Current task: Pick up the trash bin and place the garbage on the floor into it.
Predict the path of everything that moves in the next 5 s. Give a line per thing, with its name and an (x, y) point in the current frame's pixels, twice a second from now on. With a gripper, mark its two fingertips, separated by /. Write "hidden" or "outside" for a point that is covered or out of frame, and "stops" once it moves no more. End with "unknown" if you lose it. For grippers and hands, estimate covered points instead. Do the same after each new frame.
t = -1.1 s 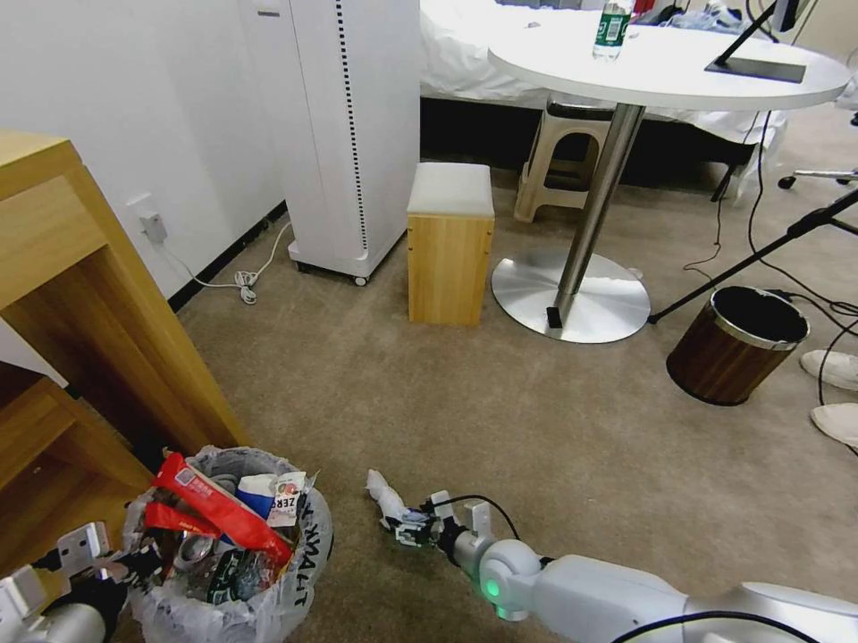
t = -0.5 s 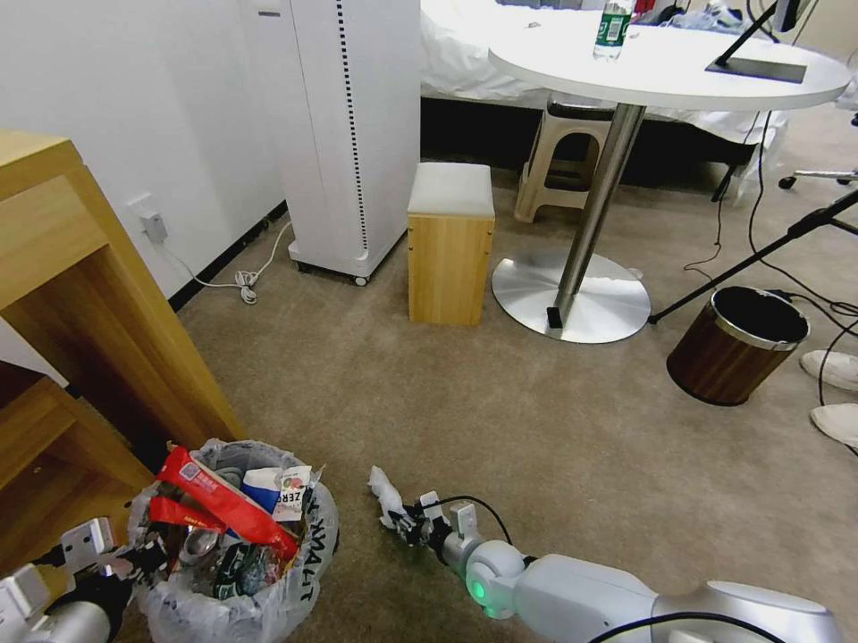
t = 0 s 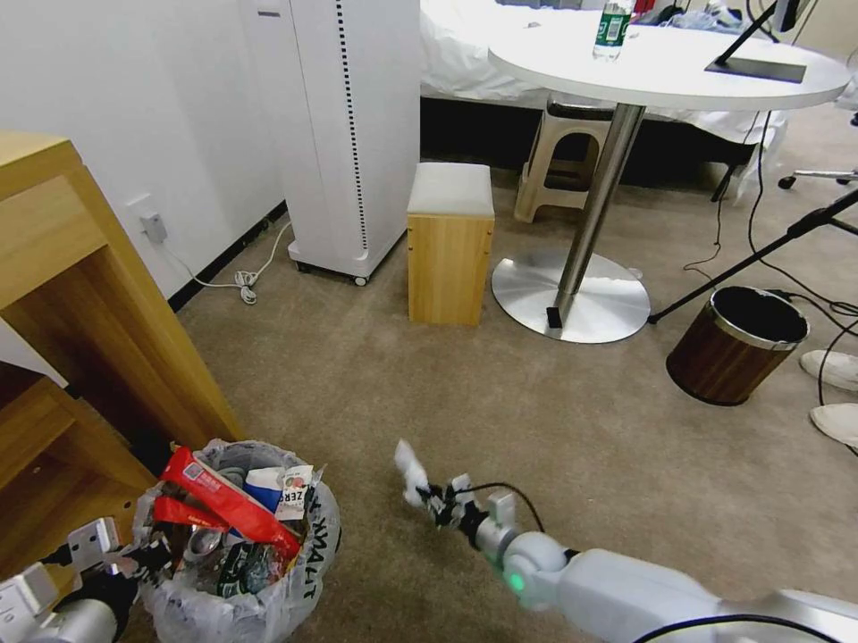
trash bin lined with plastic bag: (237, 544) (244, 544) (250, 539) (251, 539) (251, 541) (255, 544) (259, 553) (258, 566) (250, 571) stops
crumpled white and blue wrapper: (413, 477) (358, 412) (283, 440) (276, 474) (271, 481) (272, 486) (278, 498) (271, 514) (256, 520) stops
robot's left gripper: (171, 524)/(172, 524) (180, 522)/(181, 522) (184, 514)/(185, 514) (185, 514)/(185, 513) (186, 516)/(187, 515) (187, 517)/(187, 517) (193, 525)/(193, 525) (195, 562)/(196, 562) (184, 574)/(189, 571) (139, 570)/(183, 548) (91, 568)/(168, 531)
robot's right gripper: (425, 481)/(418, 484) (379, 393)/(379, 393) (297, 464)/(297, 464) (293, 495)/(293, 496) (299, 484)/(286, 504) (310, 422)/(271, 466) (362, 318)/(314, 345) (418, 284)/(372, 303) (436, 283)/(390, 300) (434, 286)/(388, 304) (442, 283)/(396, 300)

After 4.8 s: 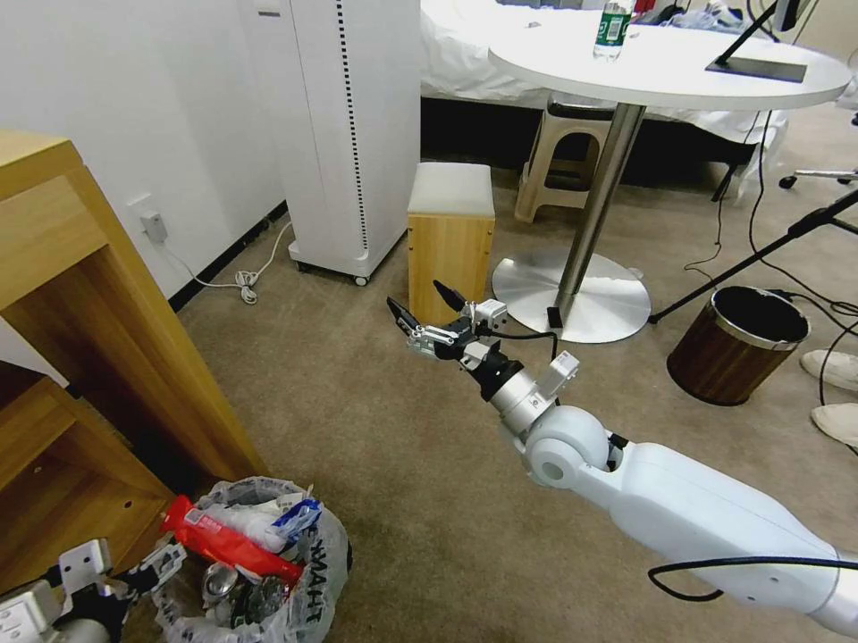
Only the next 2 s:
robot's left gripper: (116, 570)/(185, 537) (62, 541)/(147, 506) (54, 502)/(144, 473) (72, 484)/(164, 460) (84, 473)/(175, 454)
robot's right gripper: (436, 285)/(390, 303) (483, 262)/(435, 272) (604, 249)/(549, 247) (717, 281)/(648, 273) (713, 322)/(643, 311)

